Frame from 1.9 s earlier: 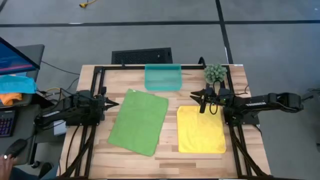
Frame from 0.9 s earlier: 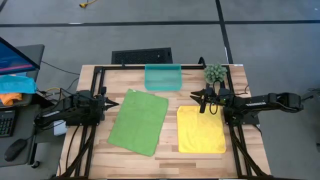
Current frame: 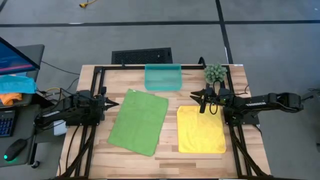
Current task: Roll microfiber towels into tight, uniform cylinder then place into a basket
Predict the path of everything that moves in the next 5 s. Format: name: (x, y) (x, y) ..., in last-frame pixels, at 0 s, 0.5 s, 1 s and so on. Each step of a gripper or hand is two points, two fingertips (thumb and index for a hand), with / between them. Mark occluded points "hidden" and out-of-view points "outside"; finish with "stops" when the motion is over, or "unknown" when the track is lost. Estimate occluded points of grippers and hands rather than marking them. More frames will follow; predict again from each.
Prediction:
robot's left gripper: (119, 104)/(119, 104) (119, 104)/(119, 104) (119, 100)/(119, 100) (119, 99)/(119, 99) (119, 97)/(119, 97) (119, 97)/(119, 97) (119, 97)/(119, 97) (119, 96)/(119, 96) (118, 93)/(118, 93) (116, 87)/(118, 90) (115, 77)/(119, 82)

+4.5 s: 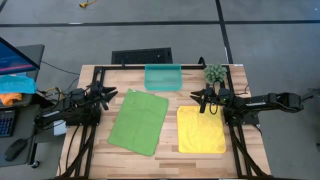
hand on the right: outside outside outside outside outside outside outside outside (284, 19)/(288, 22) (255, 21)/(259, 24) (239, 17)/(243, 20)
robot's left gripper: (116, 87)/(118, 90) (115, 77)/(119, 82) (124, 80)/(128, 84) (127, 86)/(131, 89) (126, 89)/(130, 91) (127, 91)/(131, 93) (129, 93)/(132, 95) (131, 94)/(131, 94) (133, 93)/(133, 93) (132, 98)/(132, 98) (132, 100)/(132, 100)
robot's right gripper: (190, 96)/(190, 93) (189, 95)/(190, 91) (188, 94)/(189, 90) (188, 95)/(189, 91) (188, 96)/(188, 93) (187, 101)/(188, 97) (187, 100)/(188, 96) (187, 101)/(187, 97) (182, 105)/(182, 101) (181, 106)/(182, 102) (176, 108)/(177, 104)

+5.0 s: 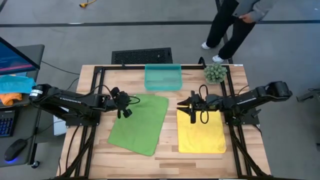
green microfiber towel: (139, 123) (139, 123) (139, 123) (139, 123) (139, 123) (139, 123) (139, 123) (139, 124) (140, 123) (143, 121) (146, 118)
hand on the right: (239, 17)/(243, 20) outside outside (252, 28)/(255, 31) (257, 43)/(261, 46) (266, 57)/(268, 62) (286, 85)/(290, 89) outside outside outside outside
robot's left gripper: (132, 100)/(132, 100) (131, 100)/(131, 100) (131, 100)/(131, 100) (131, 100)/(131, 100) (131, 100)/(131, 100) (131, 100)/(131, 100) (131, 100)/(131, 100) (131, 100)/(131, 100) (130, 98)/(130, 98) (134, 103)/(134, 103) (131, 92)/(131, 92)
robot's right gripper: (176, 108)/(177, 104) (169, 110)/(170, 103) (167, 106)/(169, 100) (170, 101)/(173, 98) (167, 101)/(171, 97) (165, 100)/(169, 97) (163, 102)/(166, 100) (165, 103)/(165, 103) (166, 102)/(166, 102) (174, 98)/(174, 98) (171, 98)/(171, 97)

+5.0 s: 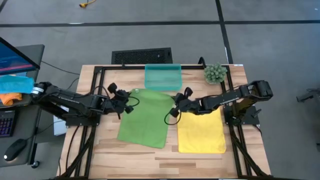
green microfiber towel: (146, 118) (145, 122) (145, 126) (144, 128) stops
robot's left gripper: (131, 92)/(131, 92) (130, 99)/(130, 99) (130, 108)/(130, 108) (127, 117)/(127, 117) (126, 123)/(126, 123) (124, 126)/(124, 126) (124, 125)/(123, 129) (119, 116)/(119, 121) (120, 120)/(121, 124) (121, 122)/(122, 126) (122, 123)/(124, 127)
robot's right gripper: (171, 98)/(171, 97) (168, 106)/(168, 105) (167, 116)/(167, 116) (159, 124)/(159, 124) (159, 131)/(159, 131) (160, 137)/(160, 135) (160, 138)/(160, 133) (163, 124)/(163, 119) stops

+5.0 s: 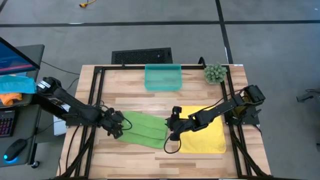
robot's left gripper: (122, 123)/(124, 127) (123, 123)/(124, 127) (121, 123)/(121, 124) (121, 123)/(123, 126) (122, 124)/(122, 124) (124, 126)/(124, 126) (125, 128)/(125, 128) (124, 130)/(124, 130) (124, 130)/(124, 130) (124, 129)/(124, 129) (125, 127)/(125, 127)
robot's right gripper: (165, 124)/(165, 120) (165, 124)/(165, 120) (165, 124)/(165, 120) (165, 124)/(165, 120) (165, 126)/(165, 122) (165, 133)/(167, 127) (165, 133)/(168, 128) (161, 135)/(165, 131) (161, 135)/(165, 132) (162, 138)/(165, 135) (162, 135)/(163, 134)

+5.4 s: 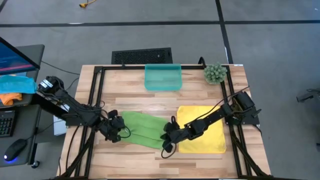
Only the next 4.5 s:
robot's left gripper: (125, 127)/(125, 127) (124, 131)/(124, 131) (123, 138)/(123, 138) (120, 138)/(120, 138) (120, 139)/(120, 140) (118, 141)/(118, 146) (129, 128)/(129, 133) (133, 126)/(133, 130) (134, 125)/(134, 130) (135, 112)/(136, 116)
robot's right gripper: (160, 138)/(160, 138) (162, 145)/(162, 144) (163, 145)/(163, 145) (165, 149)/(165, 148) (165, 150)/(164, 147) (164, 147)/(163, 140) (162, 131)/(162, 126) (162, 129)/(162, 124) (161, 132)/(161, 127) (161, 132)/(161, 127)

